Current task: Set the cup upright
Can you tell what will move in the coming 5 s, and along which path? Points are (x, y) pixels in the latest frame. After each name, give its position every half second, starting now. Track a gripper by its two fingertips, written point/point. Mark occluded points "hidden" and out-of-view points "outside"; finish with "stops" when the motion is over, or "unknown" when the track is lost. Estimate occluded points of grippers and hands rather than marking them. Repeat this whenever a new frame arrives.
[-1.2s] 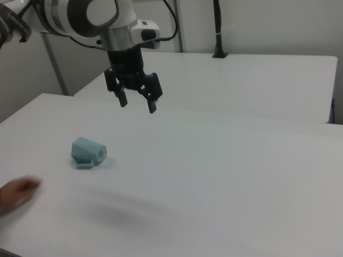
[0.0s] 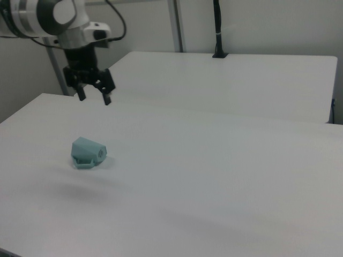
teal mug: (88, 153) (88, 153) (88, 153) (88, 153) (88, 153) (88, 153) (88, 153) (88, 153) (88, 149) (87, 141) (87, 134)
gripper: (108, 103)/(85, 99) (86, 107)/(70, 106) (72, 124)/(61, 127) (66, 129)/(57, 135) (77, 132)/(69, 140) (83, 136)/(77, 147) (81, 135)/(77, 148) (86, 142)/(83, 152) (88, 142)/(87, 144) (88, 141)/(87, 143) (82, 128)/(82, 128)

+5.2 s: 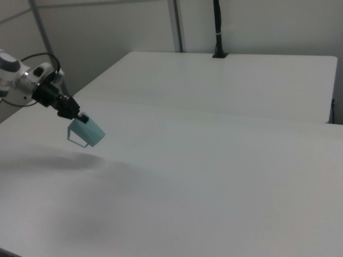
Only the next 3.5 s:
teal mug: (87, 130) (103, 137) (119, 144) (129, 150) (135, 157) (139, 160) stops
gripper: (86, 121)/(86, 121) (108, 110)/(108, 110) (129, 141)/(128, 140) (142, 149)/(141, 148) (146, 157)/(145, 156) (149, 160)/(146, 157) (149, 154)/(136, 145) (148, 121)/(127, 114)

